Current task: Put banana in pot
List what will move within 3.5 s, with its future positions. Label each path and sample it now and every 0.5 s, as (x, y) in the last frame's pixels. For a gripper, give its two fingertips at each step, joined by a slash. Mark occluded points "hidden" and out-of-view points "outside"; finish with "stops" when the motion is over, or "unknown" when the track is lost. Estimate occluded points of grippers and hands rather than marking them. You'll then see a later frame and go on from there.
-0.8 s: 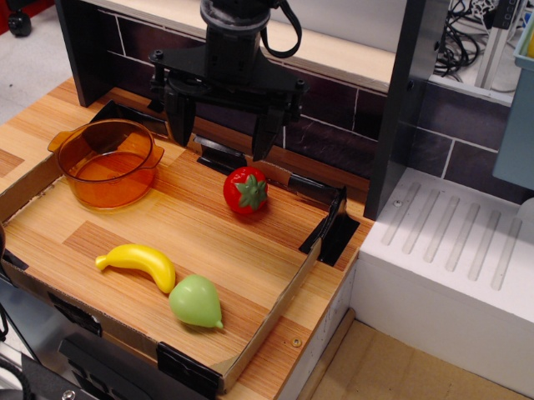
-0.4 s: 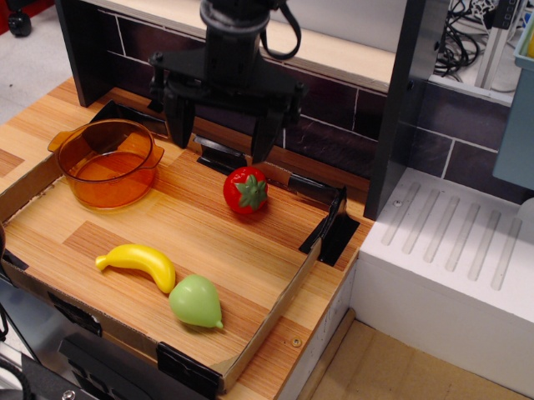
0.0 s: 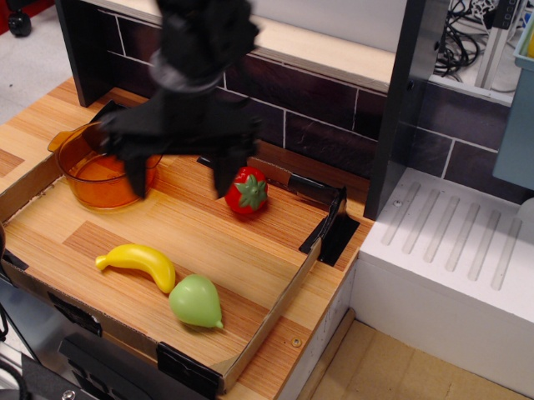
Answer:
yellow toy banana: (141, 262) (141, 262) (142, 268) (136, 270) (125, 235) (109, 160) (113, 145) (122, 167)
black robot gripper: (140, 198)/(221, 197) (100, 257)/(172, 234) (99, 285)/(165, 259) (109, 279)/(155, 260) (106, 240)/(140, 224) (90, 168)/(122, 149) (93, 152)/(122, 135) (85, 158)/(126, 134)

